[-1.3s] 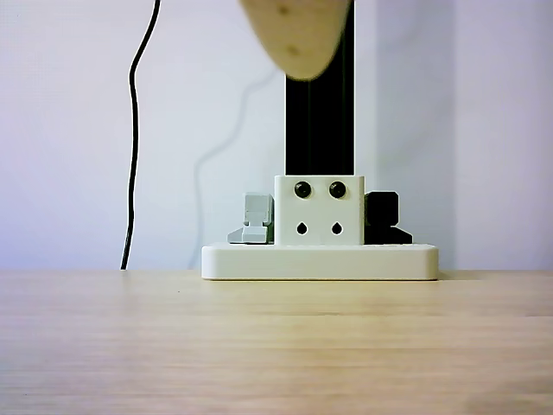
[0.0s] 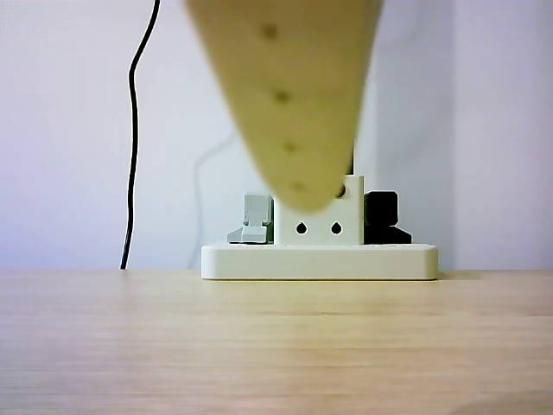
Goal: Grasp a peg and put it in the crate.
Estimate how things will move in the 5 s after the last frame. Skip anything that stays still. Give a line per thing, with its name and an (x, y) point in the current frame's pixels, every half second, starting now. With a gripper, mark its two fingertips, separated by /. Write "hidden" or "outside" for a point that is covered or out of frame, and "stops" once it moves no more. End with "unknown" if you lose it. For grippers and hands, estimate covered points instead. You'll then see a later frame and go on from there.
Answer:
blue clothes peg: hidden hidden (343, 362) (315, 362) (296, 362) (314, 361) (338, 359) (327, 220) (326, 17) (327, 57) (328, 98)
white robot gripper: (304, 207)/(309, 211) (313, 229)/(332, 234) (321, 251)/(354, 258) (258, 280)/(361, 273) (223, 346)/(362, 330) (263, 376)/(365, 366) (308, 370)/(367, 367) (307, 239)/(353, 239) (304, 21)/(346, 33) (304, 64)/(344, 76) (303, 106)/(343, 119)

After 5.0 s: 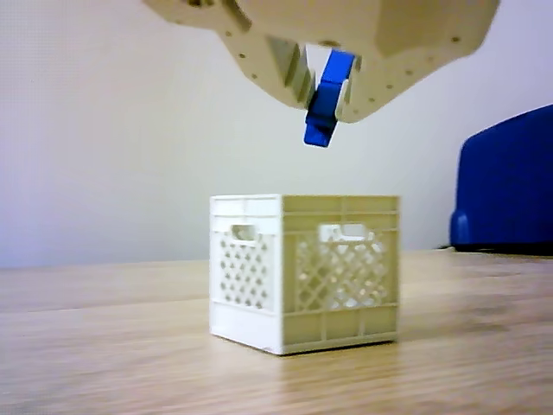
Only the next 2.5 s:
blue clothes peg: (328, 98) (322, 158) (309, 284) hidden hidden hidden
white robot gripper: (303, 106)/(343, 119) (292, 106)/(343, 121) (315, 93)/(343, 105) outside outside (301, 2)/(306, 3)

